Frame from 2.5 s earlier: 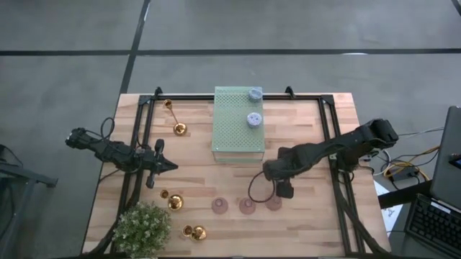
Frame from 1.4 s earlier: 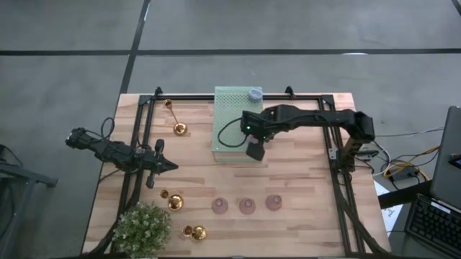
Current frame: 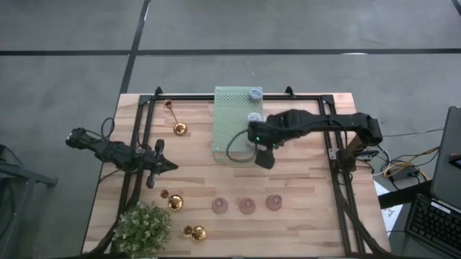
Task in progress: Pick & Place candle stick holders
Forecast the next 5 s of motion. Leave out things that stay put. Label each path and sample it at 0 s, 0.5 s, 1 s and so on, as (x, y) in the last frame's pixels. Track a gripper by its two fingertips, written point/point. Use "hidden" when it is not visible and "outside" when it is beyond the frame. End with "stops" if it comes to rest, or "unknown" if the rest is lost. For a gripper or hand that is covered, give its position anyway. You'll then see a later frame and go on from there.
robot's left gripper: (178, 168)/(178, 168) (178, 168)/(178, 168) (178, 168)/(178, 168) (178, 168)/(178, 168) (178, 168)/(178, 168) (178, 168)/(178, 168) (178, 168)/(178, 168) (178, 168)/(178, 168) (178, 168)/(178, 168) (178, 168)/(178, 169) (171, 150)/(171, 151)
robot's right gripper: (260, 153)/(264, 140) (275, 162)/(276, 161) (281, 165)/(281, 165) (284, 173)/(284, 173) (290, 161)/(290, 161) (293, 153)/(293, 153) stops

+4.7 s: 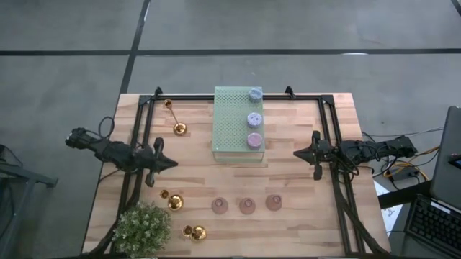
gold candlestick holder: (176, 119) (176, 119) (176, 119) (176, 119) (176, 119) (176, 119) (176, 119) (177, 119) (181, 118) (185, 116) (194, 111)
robot's left gripper: (178, 163)/(178, 164) (169, 136)/(169, 137) (169, 125)/(170, 126) (167, 121)/(168, 122) (167, 115)/(176, 120) (168, 110)/(178, 114) (171, 106)/(180, 110) (174, 107)/(179, 110) (178, 107)/(179, 108) (183, 107)/(184, 108) (187, 98)/(188, 99)

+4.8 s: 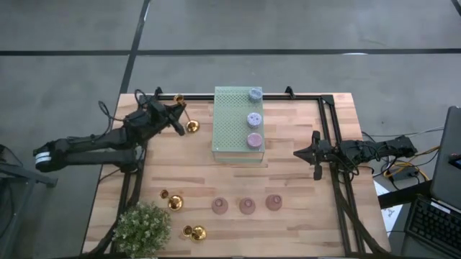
gold candlestick holder: (187, 115) (203, 104) (219, 92) (231, 84) (235, 82) stops
robot's left gripper: (185, 102)/(186, 103) (194, 92)/(195, 93) (219, 79)/(220, 80) (229, 67)/(230, 68) (235, 67)/(235, 68) (236, 68)/(237, 69) (237, 67)/(238, 68) (237, 67)/(238, 68) (238, 68)/(238, 69) (238, 69)/(239, 70) (237, 74)/(240, 78)

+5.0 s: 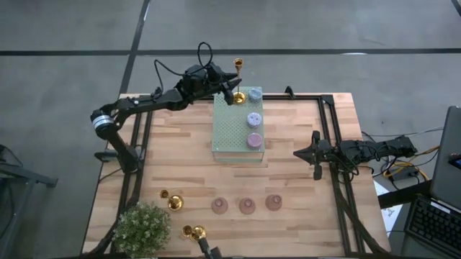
robot's left gripper: (237, 74)/(240, 78) (226, 88)/(228, 96) (203, 117)/(202, 126) (187, 162)/(181, 169) (187, 194)/(180, 201) (193, 211)/(186, 219) (193, 225)/(185, 232) (191, 234)/(182, 240) (197, 232)/(188, 239) (196, 233)/(189, 239) (195, 234)/(192, 236)

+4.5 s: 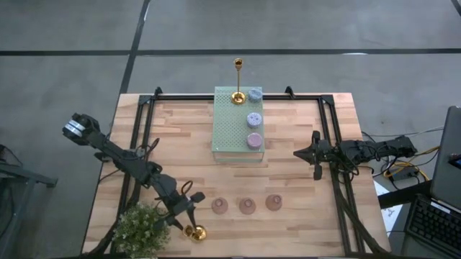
gold candlestick holder: (195, 232) (199, 226) (203, 220) (209, 204) (217, 176) (221, 127) (234, 107) (239, 102) stops
pink glass candle holder: (220, 206) (220, 206) (220, 206) (224, 202) (234, 194) stops
robot's left gripper: (196, 233)/(189, 239) (195, 234)/(192, 236) (206, 221)/(204, 224) (210, 197)/(209, 199) (214, 167)/(213, 170) (216, 109)/(217, 112) (234, 88)/(235, 90) (241, 83)/(242, 85) stops

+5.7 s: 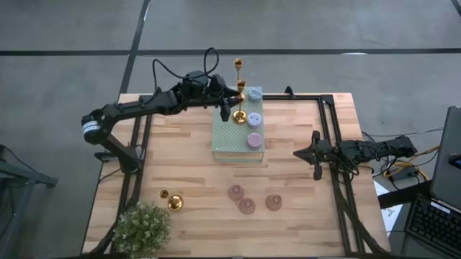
gold candlestick holder: (172, 200) (172, 200) (172, 200) (172, 200) (172, 200) (172, 200) (172, 200) (172, 200) (174, 198) (182, 184) (192, 167)
robot's left gripper: (240, 92)/(242, 98) (234, 99)/(236, 109) (218, 113)/(218, 124) (193, 149)/(189, 161) (178, 179)/(172, 190) (171, 183)/(164, 194) (168, 190)/(161, 201) (173, 191)/(167, 202) (173, 192)/(169, 199) (180, 179)/(177, 186) (191, 146)/(191, 154)

